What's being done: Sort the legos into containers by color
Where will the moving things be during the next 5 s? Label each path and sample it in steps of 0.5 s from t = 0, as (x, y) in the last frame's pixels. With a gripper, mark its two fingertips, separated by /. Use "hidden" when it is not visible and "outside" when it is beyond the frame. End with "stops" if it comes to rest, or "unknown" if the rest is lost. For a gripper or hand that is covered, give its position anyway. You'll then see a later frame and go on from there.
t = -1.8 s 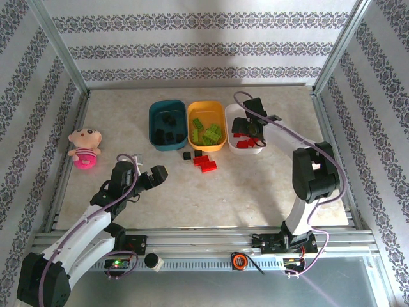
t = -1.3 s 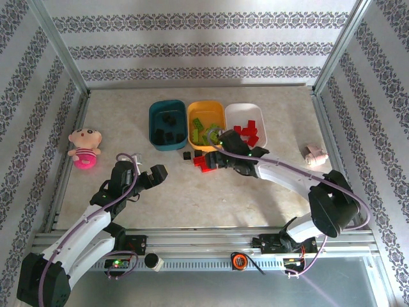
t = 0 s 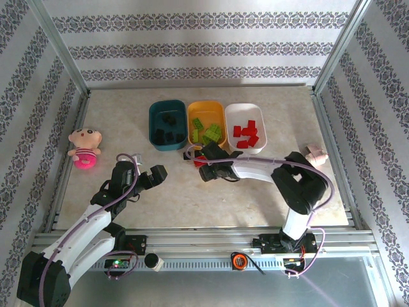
robot's left gripper: (147, 175)/(164, 168) (147, 176)/(164, 169) (147, 176)/(164, 169) (147, 176)/(164, 169) (147, 176)/(164, 169) (147, 176)/(164, 169) (147, 176)/(164, 169) (148, 176)/(165, 169) (158, 167)/(175, 163) (179, 156)/(193, 157) (183, 152)/(194, 153)
robot's right gripper: (203, 169)/(214, 165) (224, 143)/(236, 142) (235, 125)/(253, 129) (194, 151)/(215, 145) (190, 164)/(210, 157) (192, 161)/(206, 156) (209, 150)/(222, 147) (233, 127)/(245, 128) (231, 125)/(251, 129) (233, 134)/(253, 137) (233, 134)/(254, 138)

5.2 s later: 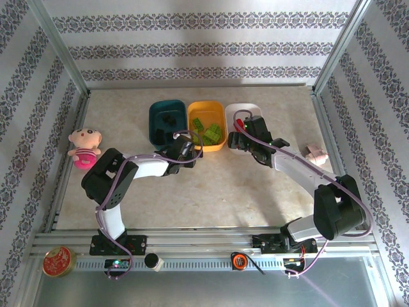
black lego brick: (198, 153) (198, 153) (198, 153) (198, 153) (198, 153) hidden hidden hidden hidden (158, 140) (158, 140)
robot's left gripper: (184, 153)/(193, 154) (179, 153)/(185, 153) (161, 121)/(167, 119) (163, 122)/(177, 118) (147, 133)/(165, 126) (136, 161)/(153, 153) (134, 166)/(151, 158) (131, 169)/(148, 160) (130, 170)/(148, 162) (130, 169)/(148, 160) (128, 142)/(150, 136)
robot's right gripper: (233, 133)/(254, 137) (230, 140)/(251, 143) (223, 150)/(243, 151) (216, 158)/(237, 157) (197, 156)/(217, 155) (192, 151)/(208, 152) (194, 150)/(201, 150) (185, 143)/(191, 142) (167, 129)/(178, 128) (186, 120)/(207, 118) (220, 142)/(242, 141)

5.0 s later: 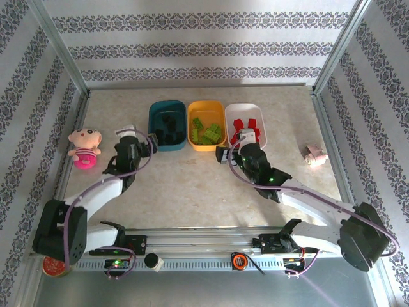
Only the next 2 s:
robot's left gripper: (127, 140)/(149, 134) (116, 146)/(137, 143) (118, 145)/(140, 143) (117, 142)/(139, 140) (118, 141)/(140, 139)
robot's right gripper: (221, 141)/(243, 140) (241, 133)/(263, 136) (257, 131)/(280, 135) (270, 139)/(292, 142) (270, 135)/(292, 138)

